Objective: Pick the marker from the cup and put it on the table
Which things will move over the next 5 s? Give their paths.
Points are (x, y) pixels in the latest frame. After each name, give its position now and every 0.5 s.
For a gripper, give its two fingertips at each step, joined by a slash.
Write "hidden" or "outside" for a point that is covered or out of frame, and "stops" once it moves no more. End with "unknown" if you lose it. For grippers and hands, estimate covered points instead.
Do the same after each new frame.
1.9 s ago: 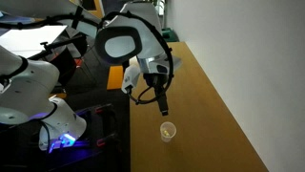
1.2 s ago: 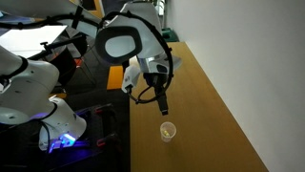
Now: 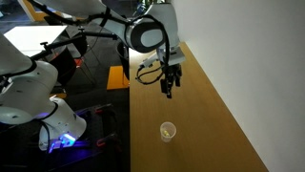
gripper: (171, 97)/(178, 86) (171, 98)/(180, 87) (162, 99)/(177, 93) (160, 101)/(177, 99) (164, 109)/(181, 111) (166, 112)/(183, 115) (163, 113)/(178, 116) (160, 115)/(174, 120) (161, 121)/(175, 125) (163, 123)/(172, 126) (163, 125)/(173, 127)

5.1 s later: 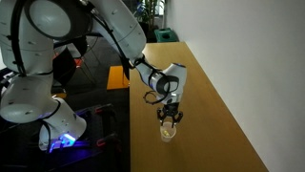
gripper: (163, 125)/(172, 127) (162, 126)/(171, 128) (163, 129)/(172, 130) (166, 130)/(174, 131) (166, 130)/(174, 130) (165, 131)/(173, 132) (165, 132)/(172, 132) (165, 133)/(171, 133) (165, 134)/(171, 135) (166, 134)/(169, 135) (166, 132)/(169, 133)

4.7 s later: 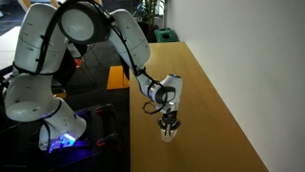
yellow marker: (168, 133) (167, 130) (167, 126) (172, 117) (181, 106) (187, 102) (192, 100) (192, 101) (191, 104) (189, 106) (187, 108)
gripper: (166, 134)/(169, 135) (166, 131)/(169, 131) (165, 128)/(169, 129) (171, 121)/(175, 121) (180, 109)/(184, 108) (187, 105)/(190, 103) (192, 103)/(195, 101) (195, 104)/(197, 102) (193, 106)/(195, 105) (192, 109)/(194, 108) (190, 112)/(192, 110)

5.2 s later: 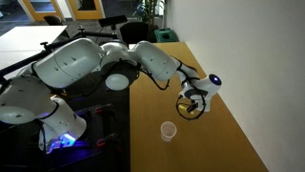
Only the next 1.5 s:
gripper: (189, 112)/(191, 111) (187, 115)/(191, 111) (187, 111)/(195, 105) (181, 103)/(190, 99)

